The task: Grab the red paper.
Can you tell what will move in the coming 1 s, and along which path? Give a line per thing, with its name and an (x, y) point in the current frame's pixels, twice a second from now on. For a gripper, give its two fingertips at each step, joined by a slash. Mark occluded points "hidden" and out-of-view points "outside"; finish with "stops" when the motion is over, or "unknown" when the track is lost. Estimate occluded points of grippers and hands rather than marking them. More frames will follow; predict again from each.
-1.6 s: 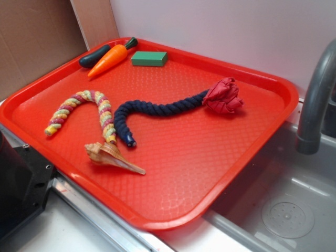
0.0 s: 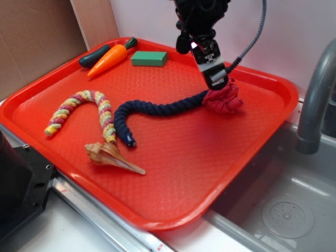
robot's right gripper: (208, 56)/(223, 79) (218, 79)/(231, 105) (245, 107)/(254, 129)

